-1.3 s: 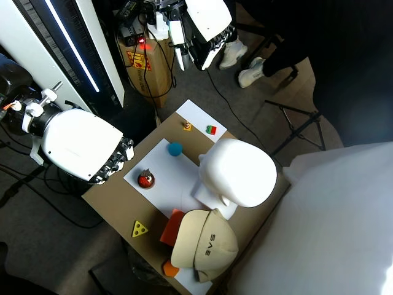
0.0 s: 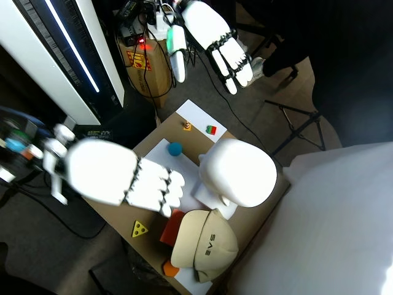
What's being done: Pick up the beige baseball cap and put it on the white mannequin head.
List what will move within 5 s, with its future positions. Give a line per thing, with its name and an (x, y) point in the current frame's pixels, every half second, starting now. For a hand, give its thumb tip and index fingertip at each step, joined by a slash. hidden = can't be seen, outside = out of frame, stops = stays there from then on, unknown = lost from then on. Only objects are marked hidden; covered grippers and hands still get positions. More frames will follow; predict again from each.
beige baseball cap: (206, 244) (206, 244) (206, 244) (206, 244) (206, 244) (206, 244) (198, 243) (194, 246) (226, 256) (249, 241) (252, 208)
orange square block: (181, 231) (181, 231) (181, 231) (181, 231) hidden hidden hidden (168, 225) stops
small orange hexagonal block: (171, 268) (171, 268) (171, 268) (171, 268) (171, 268) (171, 268) (166, 268) (162, 267) stops
left robot hand: (154, 175)/(184, 181) (171, 208)/(196, 214) (185, 230)/(209, 237) (191, 233)/(215, 239) (192, 232)/(216, 238) (193, 232)/(214, 237) (191, 231)/(206, 233) (199, 235)/(210, 235) (244, 247)/(260, 249) (263, 229)/(281, 229) (250, 191)/(268, 186)
right robot hand: (181, 82)/(235, 93) (189, 96)/(239, 105) (194, 105)/(242, 113) (196, 107)/(243, 115) (196, 108)/(243, 115) (199, 109)/(245, 118) (206, 112)/(249, 120) (210, 113)/(253, 121) (202, 110)/(246, 119) (196, 104)/(241, 114) (195, 97)/(241, 106)

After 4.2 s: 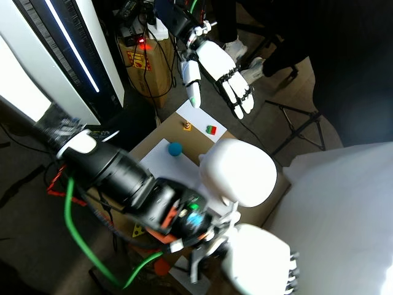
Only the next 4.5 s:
beige baseball cap: (247, 261) (250, 228) (253, 194) (242, 174) (232, 168) (227, 166) (223, 166) stops
left robot hand: (270, 252)/(289, 256) (257, 214)/(276, 212) (245, 175)/(263, 168) (220, 156)/(237, 145) (203, 149)/(219, 138) (196, 149)/(212, 137) (188, 156)/(202, 143) (174, 157)/(189, 145) (154, 153)/(173, 147) (135, 157)/(160, 155)
right robot hand: (196, 108)/(241, 118) (196, 101)/(241, 111) (195, 94)/(241, 103) (196, 92)/(242, 100) (197, 93)/(242, 101) (195, 97)/(240, 106) (191, 101)/(236, 112) (188, 103)/(232, 114) (178, 99)/(225, 110) (171, 91)/(220, 102)

